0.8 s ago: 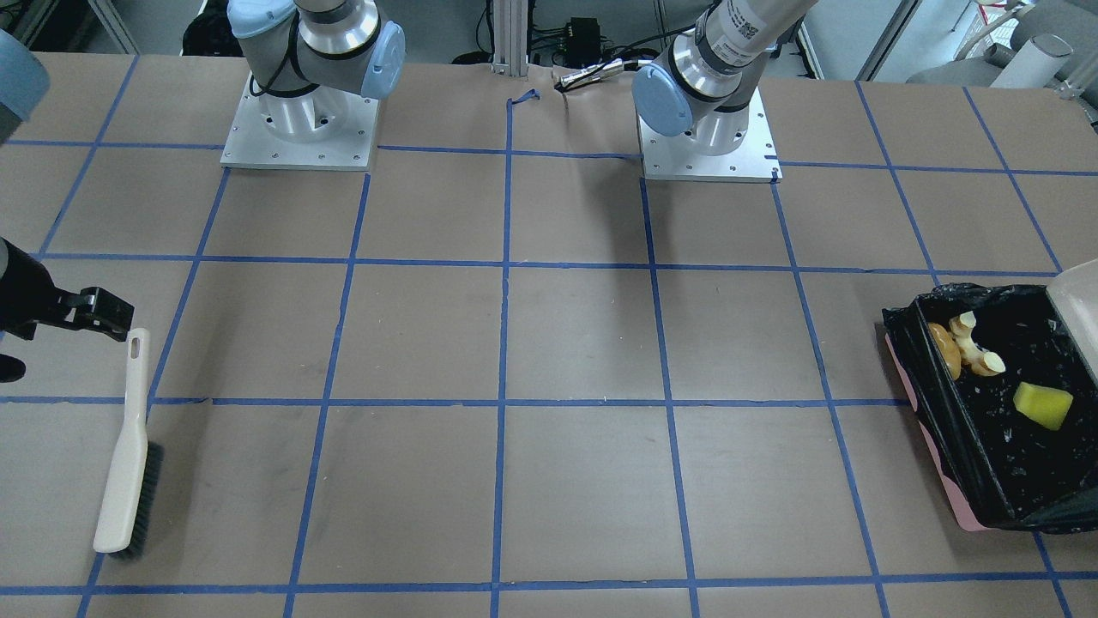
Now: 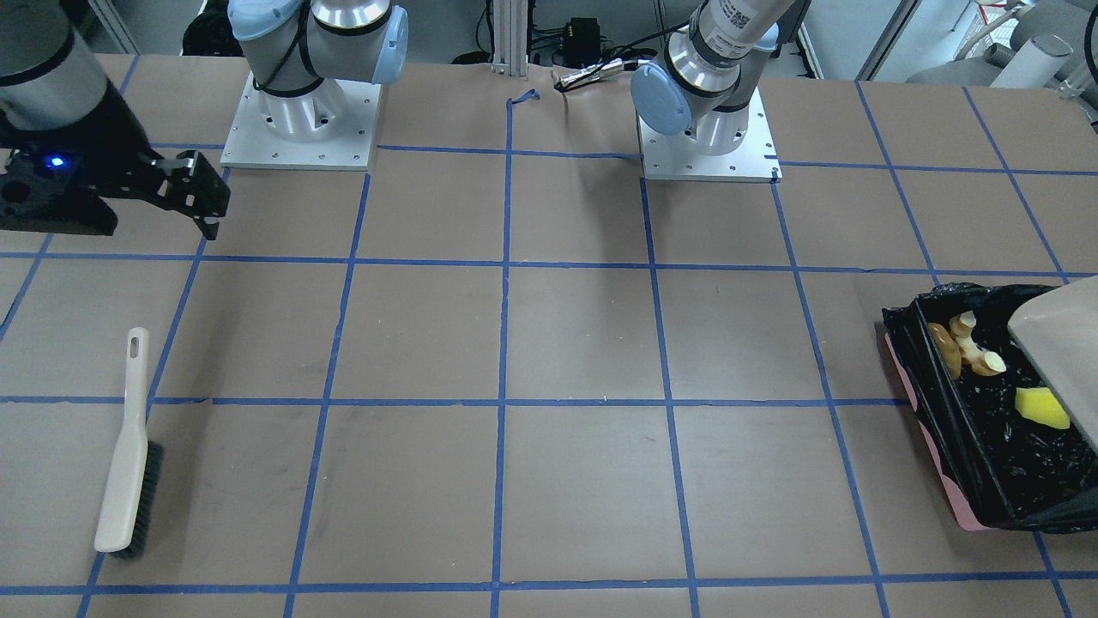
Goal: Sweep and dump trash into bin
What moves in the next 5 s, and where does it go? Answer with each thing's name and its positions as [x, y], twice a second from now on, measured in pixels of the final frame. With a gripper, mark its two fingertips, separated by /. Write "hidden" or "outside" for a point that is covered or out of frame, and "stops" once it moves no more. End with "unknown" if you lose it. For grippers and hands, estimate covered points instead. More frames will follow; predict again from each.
white plastic dustpan: [1077, 354] [1028, 437] [896, 463] [805, 475] [763, 481] [721, 488] stops
robot's left gripper: outside outside [951, 450]/[947, 443] [824, 464]/[821, 457] [767, 474]/[766, 467] [759, 490]/[759, 483] [757, 495]/[757, 488] [758, 497]/[758, 490] [757, 499]/[756, 490] [757, 514]/[754, 476] [772, 527]/[765, 459]
robot's right gripper: [217, 236]/[123, 230] [318, 222]/[227, 215] [327, 224]/[236, 217] [322, 224]/[230, 218] [329, 223]/[239, 220] stops

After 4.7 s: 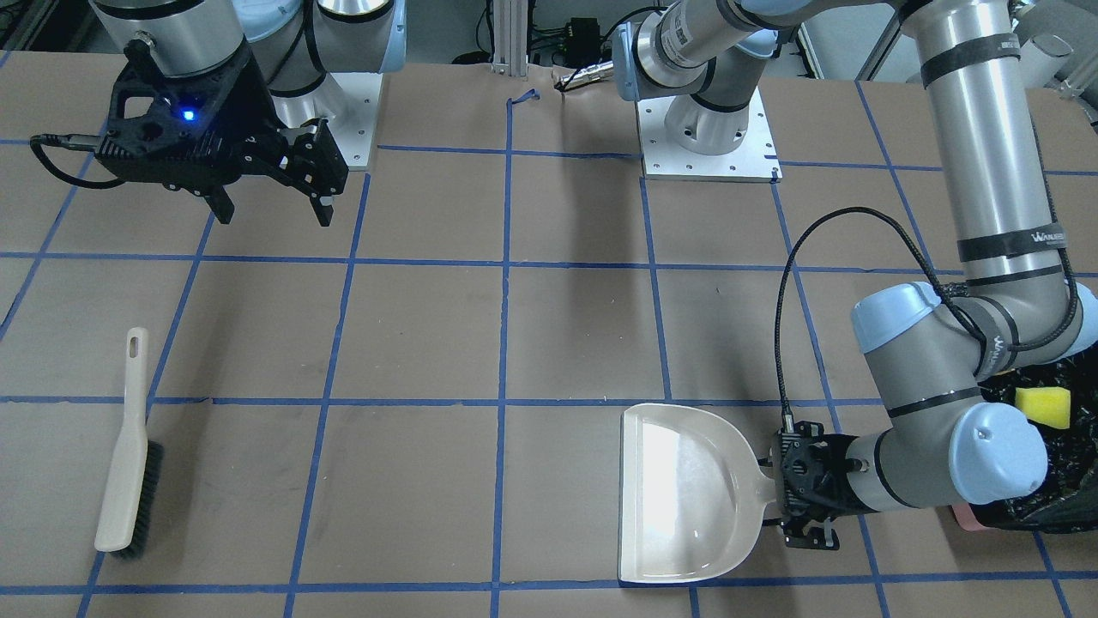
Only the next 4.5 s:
robot's left gripper: [764, 527]/[758, 462] [782, 522]/[771, 453] [851, 484]/[825, 408] [970, 442]/[924, 369] [1021, 423]/[959, 357] [986, 387]/[911, 329] [892, 326]/[806, 286] [807, 248]/[720, 232] [767, 217]/[684, 212] [769, 212]/[686, 208]

